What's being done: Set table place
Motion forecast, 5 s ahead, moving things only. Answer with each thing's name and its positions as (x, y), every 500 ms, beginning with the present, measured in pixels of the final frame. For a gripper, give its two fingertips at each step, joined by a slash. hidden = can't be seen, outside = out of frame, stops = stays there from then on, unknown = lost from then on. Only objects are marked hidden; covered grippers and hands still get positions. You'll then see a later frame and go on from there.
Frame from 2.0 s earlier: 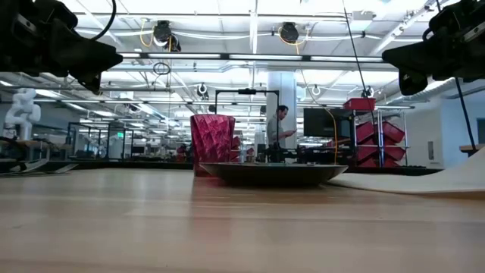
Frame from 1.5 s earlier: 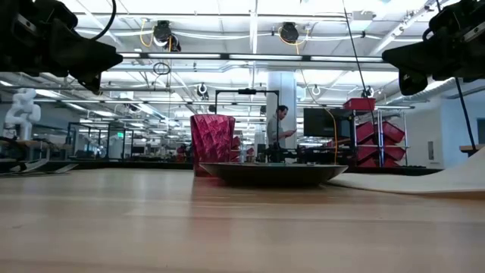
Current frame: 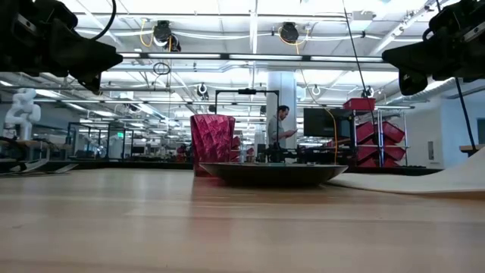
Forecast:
red translucent cup: (212, 145) (212, 145) (212, 145) (212, 145) (212, 145) (212, 145) (212, 145) (212, 145) (212, 145) (213, 144) (222, 141)
robot's left gripper: (121, 59)/(115, 53) (122, 59)/(116, 52) (122, 58)/(116, 51) (127, 45)/(124, 38) (129, 45)/(126, 40) (129, 45)/(126, 40) (129, 45)/(126, 39) (128, 40)/(125, 33) stops
robot's right gripper: (381, 57)/(381, 57) (381, 56)/(381, 56) (379, 52)/(379, 52) (348, 43)/(348, 43) (281, 25)/(281, 26) (221, 45)/(227, 50) (197, 88)/(202, 91) (203, 109)/(209, 111) (203, 130)/(207, 129) (202, 128)/(204, 128) (216, 114)/(216, 114)

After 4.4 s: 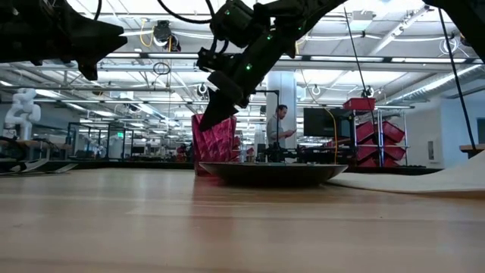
red translucent cup: (214, 144) (212, 143) (262, 134) (312, 126) (347, 135) (351, 148) (347, 150) stops
robot's left gripper: (128, 40)/(125, 33) (128, 40)/(125, 33) (128, 43)/(125, 35) (128, 45)/(125, 37) (128, 45)/(125, 37) (128, 45)/(125, 37) (128, 45)/(125, 37) (128, 46)/(125, 38) (128, 49)/(125, 42) (131, 56)/(131, 48) (145, 76)/(146, 69)
robot's right gripper: (202, 128)/(204, 128) (210, 123)/(210, 123) (271, 85)/(271, 85) (319, 85)/(319, 85) (335, 128)/(335, 128) (340, 140)/(340, 140) (339, 140)/(341, 139) (321, 120)/(328, 120) (293, 85)/(296, 91) (276, 71)/(273, 78) (282, 120)/(281, 118)

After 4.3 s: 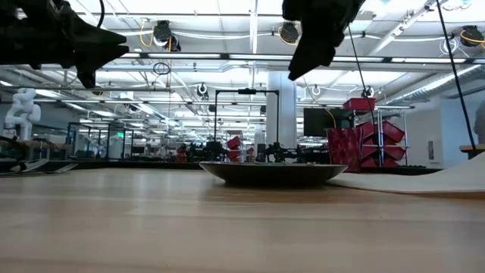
dark round plate: (274, 173) (274, 173) (274, 173) (273, 170) (273, 163) (280, 127) (296, 57) (304, 34) (304, 22) (304, 10) (303, 11)
round cream woven placemat: (424, 180) (424, 180) (424, 180) (424, 180) (424, 180) (424, 180) (424, 180) (424, 180) (424, 180) (424, 180) (400, 181)
robot's left gripper: (130, 50)/(127, 42) (139, 75)/(140, 68) (151, 79)/(153, 72) (154, 86)/(156, 80) (155, 85)/(156, 80) (155, 89)/(156, 84) (172, 97)/(173, 93) (237, 105)/(238, 102) (315, 105)/(319, 102) (359, 156)/(366, 155) (341, 189)/(347, 191)
robot's right gripper: (290, 71)/(290, 78) (273, 109)/(271, 108) (303, 160)/(298, 149) (299, 184)/(294, 168) (294, 181)/(293, 179) (280, 115)/(280, 115) (299, 38)/(299, 38) (295, 10)/(295, 10) outside outside outside

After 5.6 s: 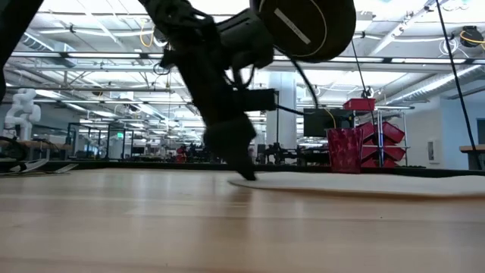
dark round plate: (302, 17) (287, 40) (284, 73) (288, 99) (274, 124) (260, 149) (250, 158) (255, 161) (254, 164) (254, 167) (254, 170)
round cream woven placemat: (362, 183) (290, 180) (259, 179) (256, 180) (249, 181) (242, 183) (246, 183) (252, 183) (253, 183) stops
robot's left gripper: (238, 201)/(239, 206) (170, 191)/(168, 196) (157, 191)/(156, 197) (150, 196)/(147, 203) (156, 189)/(152, 196) (154, 146)/(150, 151) (124, 156)/(119, 162) (120, 160)/(114, 166) (121, 160)/(115, 166) (121, 134)/(116, 138) (142, 103)/(141, 99)
robot's right gripper: outside (282, 9)/(282, 9) (284, 77)/(284, 77) (295, 86)/(295, 86) (274, 133)/(274, 133) (255, 141)/(255, 141) (249, 155)/(249, 155) (259, 161)/(259, 161) (268, 178)/(265, 171) (282, 142)/(274, 124) (272, 135)/(274, 125)

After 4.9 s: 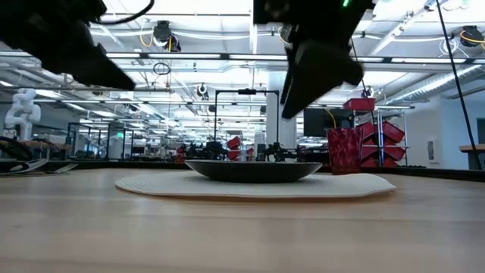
robot's left gripper: (137, 89)/(134, 85) (160, 150)/(162, 148) (162, 180)/(164, 180) (163, 179)/(166, 180) (164, 178)/(167, 178) (186, 126)/(188, 122) (160, 105)/(160, 101) (156, 106)/(155, 101) (153, 102)/(152, 97) (150, 65)/(145, 56) outside
robot's right gripper: (283, 121)/(283, 110) (246, 144)/(249, 135) (233, 165)/(236, 153) (242, 167)/(243, 156) (258, 153)/(258, 144) (346, 161)/(333, 156) (374, 199)/(366, 191) (397, 181)/(387, 173) (371, 182)/(364, 174) (420, 120)/(402, 123) outside

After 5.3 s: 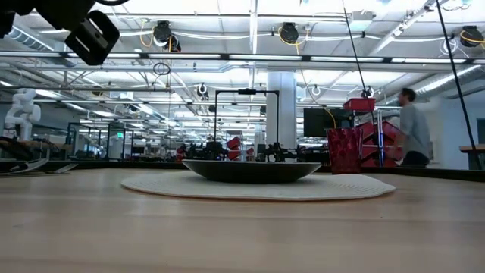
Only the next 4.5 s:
white napkin: hidden hidden hidden hidden hidden hidden hidden hidden (479, 173) (418, 77)
robot's left gripper: outside outside outside (187, 1)/outside (335, 4)/outside (455, 65)/outside outside outside outside (353, 46)/(353, 46)

